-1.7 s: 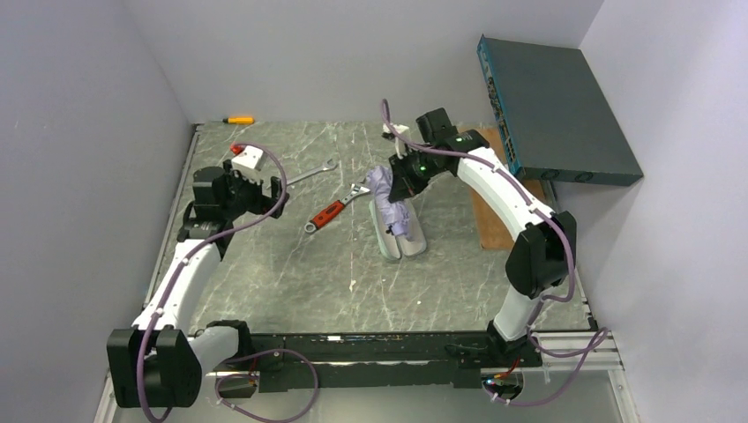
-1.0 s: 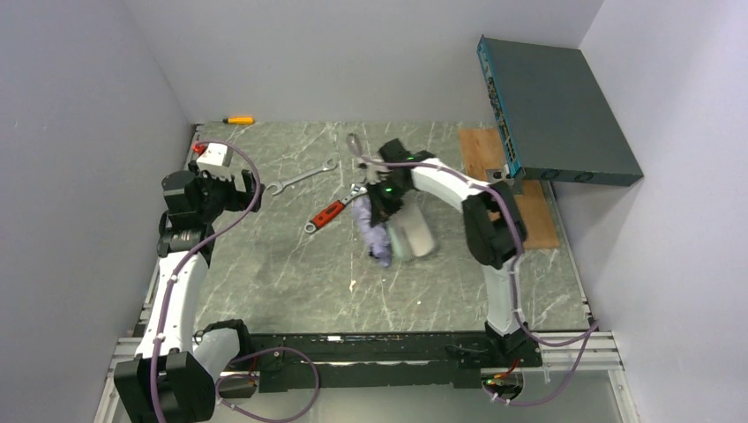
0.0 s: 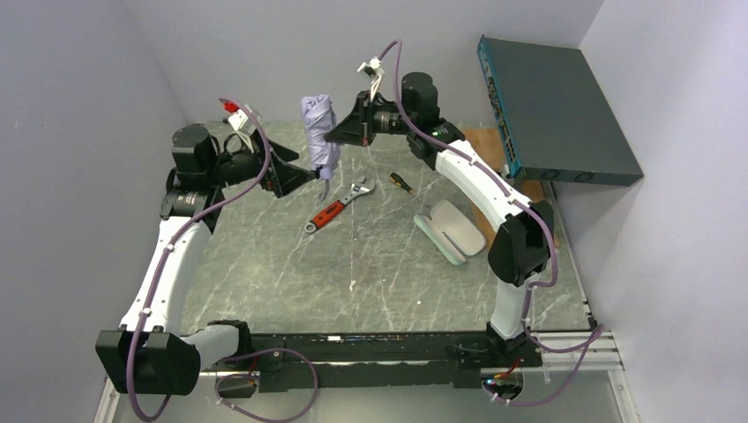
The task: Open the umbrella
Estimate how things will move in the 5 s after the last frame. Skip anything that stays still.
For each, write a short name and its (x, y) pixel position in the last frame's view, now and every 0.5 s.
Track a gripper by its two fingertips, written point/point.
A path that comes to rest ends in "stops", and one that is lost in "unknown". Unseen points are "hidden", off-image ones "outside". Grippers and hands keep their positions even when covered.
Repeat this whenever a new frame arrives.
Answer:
lavender folding umbrella with black lining: (319, 136) (313, 135) (308, 134) (321, 134) (330, 133) (333, 130) (331, 125) (337, 121) (347, 113) (360, 96) (354, 97)
robot's left gripper: (298, 155)/(314, 174) (301, 150)/(322, 159) (312, 148)/(313, 148) (326, 146)/(327, 149) (333, 145)/(333, 148) (335, 143)/(335, 147) (335, 138)/(335, 143) (342, 143)/(341, 148) (324, 140)/(326, 160) (329, 140)/(333, 153) (339, 148)/(340, 153)
robot's right gripper: (326, 136)/(327, 136) (310, 142)/(311, 142) (302, 139)/(320, 125) (338, 127)/(347, 104) (327, 127)/(332, 103) (339, 131)/(352, 107) (344, 129)/(350, 110) (327, 133)/(324, 112) (342, 98)/(343, 96) (354, 82)/(356, 84) (347, 86)/(348, 85)

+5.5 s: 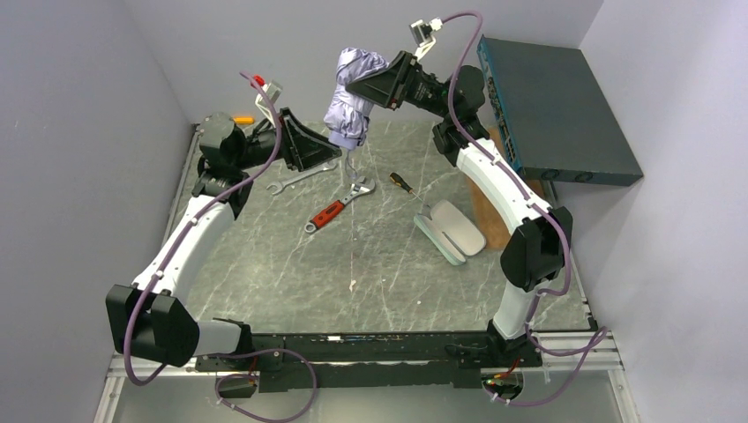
lavender folding umbrella with black lining: (353, 97) (354, 96) (363, 88) (359, 103) (355, 107) (358, 103) (373, 85) (378, 90) (358, 137) (348, 143) (340, 128)
robot's left gripper: (338, 145)/(341, 151) (339, 139)/(341, 142) (338, 177)/(339, 182) (338, 162)/(342, 184) (349, 181)/(350, 197) (352, 195)/(352, 198) (346, 239)/(346, 244) (344, 220)/(345, 239) (337, 142)/(348, 171) (350, 135)/(355, 149) (334, 116)/(336, 118)
robot's right gripper: (346, 86)/(346, 85) (345, 88)/(345, 86) (360, 64)/(360, 62) (354, 83)/(354, 81) (350, 89)/(349, 86) (350, 89)/(349, 84) (372, 48)/(371, 43) (381, 53)/(381, 48) (353, 108)/(352, 102) (342, 119)/(340, 112) (370, 80)/(377, 68)

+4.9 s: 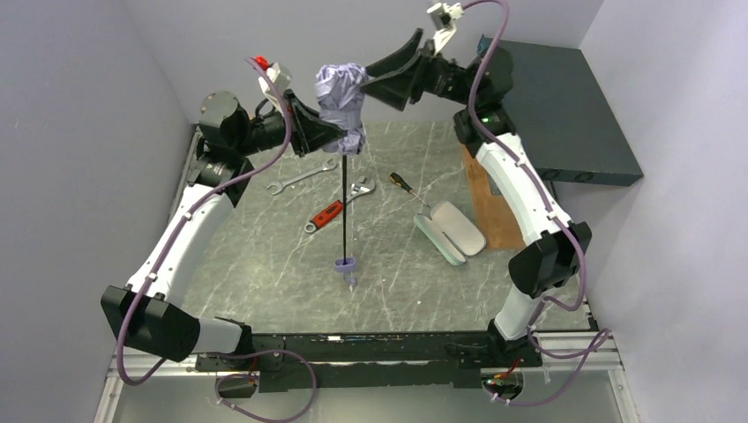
lavender folding umbrella with black lining: (342, 132) (326, 110) (331, 112) (334, 122) (335, 125) (335, 123) (336, 124) (340, 126) (326, 114) (321, 98) (325, 89)
robot's left gripper: (343, 126)/(344, 128) (325, 106)/(329, 108) (330, 107)/(333, 110) (333, 121)/(337, 124) (336, 124)/(339, 127) (336, 120)/(339, 124) (337, 122)/(340, 125) (346, 129)/(348, 133) (319, 106)/(322, 108) (320, 95)/(322, 97) (300, 87)/(316, 96)
robot's right gripper: (360, 86)/(363, 71) (340, 105)/(351, 94) (341, 97)/(344, 96) (362, 93)/(363, 93) (368, 114)/(380, 105) (344, 132)/(356, 113) (352, 110)/(352, 109) (369, 105)/(370, 104) (375, 122)/(396, 106) (332, 168)/(340, 146) (337, 155)/(337, 155)

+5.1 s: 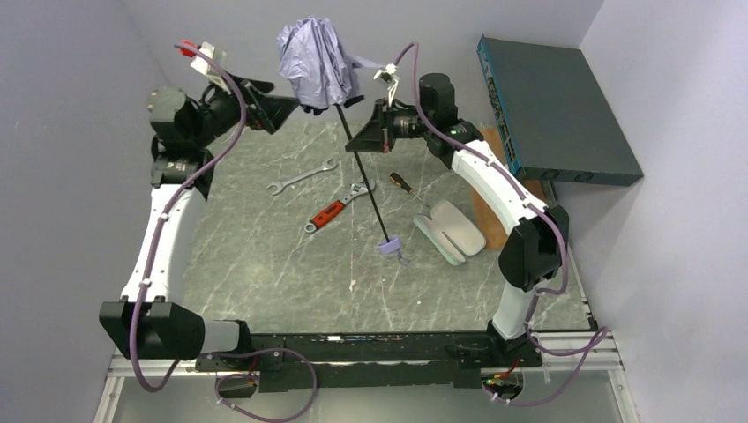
lavender folding umbrella with black lining: (326, 86) (311, 104) (305, 107) (305, 136) (296, 158) (289, 135) (335, 180) (340, 184) (352, 181) (347, 189) (348, 197)
robot's left gripper: (275, 85)/(299, 99) (312, 121)/(315, 151) (336, 136)/(328, 151) (335, 148)/(335, 148) (292, 116)/(292, 116) (328, 106)/(328, 106) (352, 127)/(352, 127) (352, 138)/(352, 138) (333, 158)/(343, 185) (277, 176)/(291, 207) (286, 135)/(300, 166)
robot's right gripper: (345, 147)/(345, 147) (341, 160)/(341, 160) (340, 165)/(340, 165) (338, 158)/(340, 156) (426, 40)/(437, 39) (382, 96)/(395, 84) (345, 93)/(361, 71) (334, 102)/(334, 101) (341, 103)/(342, 102) (354, 101)/(354, 100) (345, 112)/(346, 110)

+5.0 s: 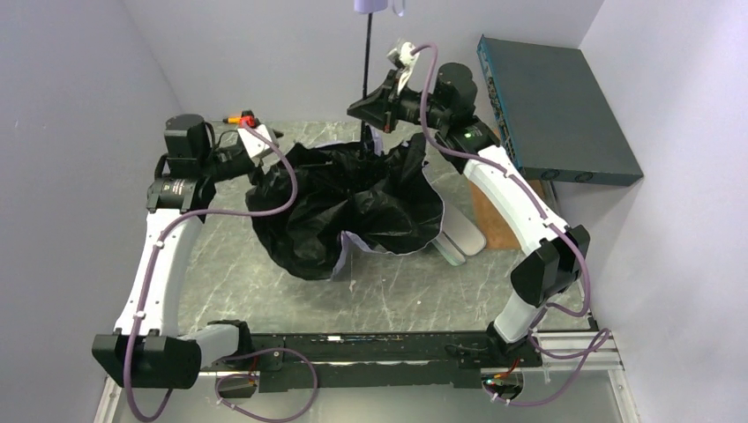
lavender folding umbrella with black lining: (348, 196) (334, 208) (323, 209) (323, 202) (324, 199) (321, 203) (324, 197) (327, 193) (333, 205) stops
robot's left gripper: (284, 138)/(299, 170) (321, 163)/(324, 170) (278, 154)/(293, 165) (293, 130)/(303, 150) (332, 164)/(333, 174) (340, 214)/(339, 222) (338, 176)/(340, 197) (353, 173)/(355, 182) (367, 188)/(366, 211) (379, 181)/(379, 219) (336, 155)/(340, 167)
robot's right gripper: (348, 110)/(348, 108) (330, 121)/(331, 119) (329, 125)/(329, 123) (335, 102)/(336, 100) (331, 109)/(333, 108) (329, 109)/(330, 108) (331, 106)/(333, 105) (327, 108)/(329, 107) (327, 112)/(329, 111) stops

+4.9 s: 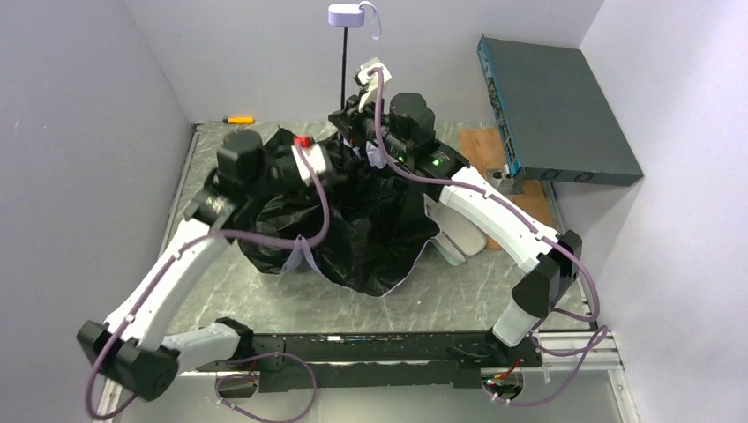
lavender folding umbrella with black lining: (338, 206) (332, 214) (335, 227) (332, 226) (331, 223) (328, 230) (326, 230) (326, 231) (324, 233) (323, 234) (332, 229)
robot's left gripper: (342, 160)/(347, 177) (337, 196)/(340, 202) (336, 233)/(339, 236) (325, 207)/(337, 224) (304, 115)/(323, 140) (323, 114)/(336, 132) (341, 125)/(344, 131) (339, 129)/(339, 129) (339, 132)/(339, 132) (333, 136)/(333, 136) (324, 137)/(324, 137)
robot's right gripper: (331, 115)/(333, 114) (330, 117)/(332, 115) (337, 141)/(338, 140) (333, 141)/(334, 140) (321, 153)/(322, 152) (316, 157)/(317, 156) (315, 160)/(316, 158) (347, 178)/(358, 160) (343, 195)/(344, 194) (345, 197)/(351, 192) (353, 190)/(364, 182)

